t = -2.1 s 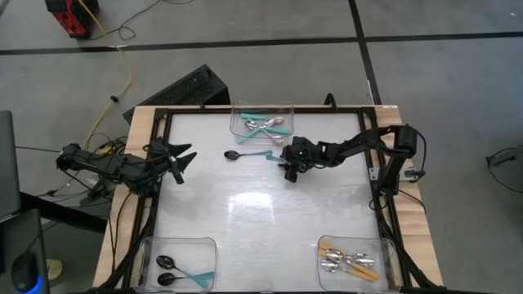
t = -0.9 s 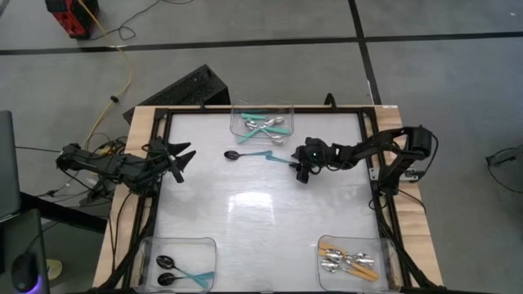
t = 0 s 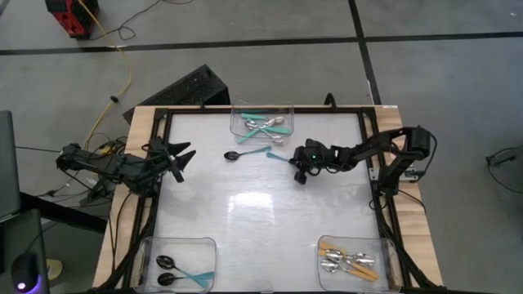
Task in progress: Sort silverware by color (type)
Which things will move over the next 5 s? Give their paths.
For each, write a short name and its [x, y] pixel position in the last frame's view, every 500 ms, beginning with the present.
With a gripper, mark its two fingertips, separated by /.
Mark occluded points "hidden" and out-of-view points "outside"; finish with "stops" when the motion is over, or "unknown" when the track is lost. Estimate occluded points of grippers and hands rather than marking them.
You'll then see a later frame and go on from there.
black spoon with blue handle: [289, 161] [285, 162] [280, 163] [273, 163] [262, 162] [254, 165] [248, 172] [229, 189] [209, 208] [194, 221] [195, 236]
robot's right gripper: [291, 163]/[291, 162] [289, 166]/[289, 165] [283, 166]/[283, 165] [273, 164]/[273, 163] [262, 162]/[262, 161] [254, 165]/[255, 164] [249, 173]/[249, 171] [241, 180]/[242, 179] [214, 203]/[214, 201] [196, 221]/[195, 219] [197, 236]/[196, 234]

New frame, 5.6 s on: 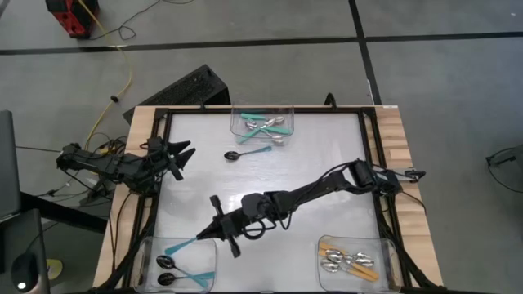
black spoon with blue handle: [195, 239] [187, 255] [179, 260] [178, 258] [177, 256] [175, 246] [173, 241] [170, 245] [172, 253] stops
robot's right gripper: [197, 239]/[196, 237] [196, 248]/[195, 247] [183, 261]/[182, 260] [183, 259]/[182, 257] [181, 250]/[181, 248] [181, 245]/[180, 244] [177, 243]/[177, 242] [174, 247]/[173, 245] [175, 253]/[174, 252] stops

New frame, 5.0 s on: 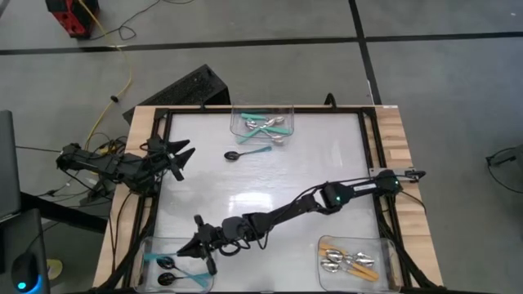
black spoon with blue handle: [174, 254] [174, 254] [174, 254] [175, 255] [178, 258] [181, 261] stops
robot's right gripper: [177, 255]/[177, 254] [178, 256]/[177, 255] [178, 255]/[177, 254] [178, 255]/[178, 253] [177, 251]/[177, 250] [178, 252]/[177, 249] [177, 251]/[177, 247] [178, 238]/[177, 232] [218, 198]/[216, 186] [267, 163]/[267, 154] [260, 165]/[261, 156]

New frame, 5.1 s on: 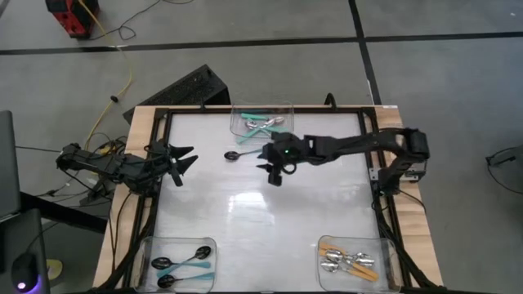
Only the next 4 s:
robot's right gripper: [257, 165]/[258, 157] [248, 163]/[249, 154] [249, 164]/[250, 154] [247, 171]/[248, 160] [247, 169]/[249, 159] [249, 163]/[250, 153] [249, 165]/[249, 155] [241, 160]/[242, 150] [245, 157]/[247, 148]

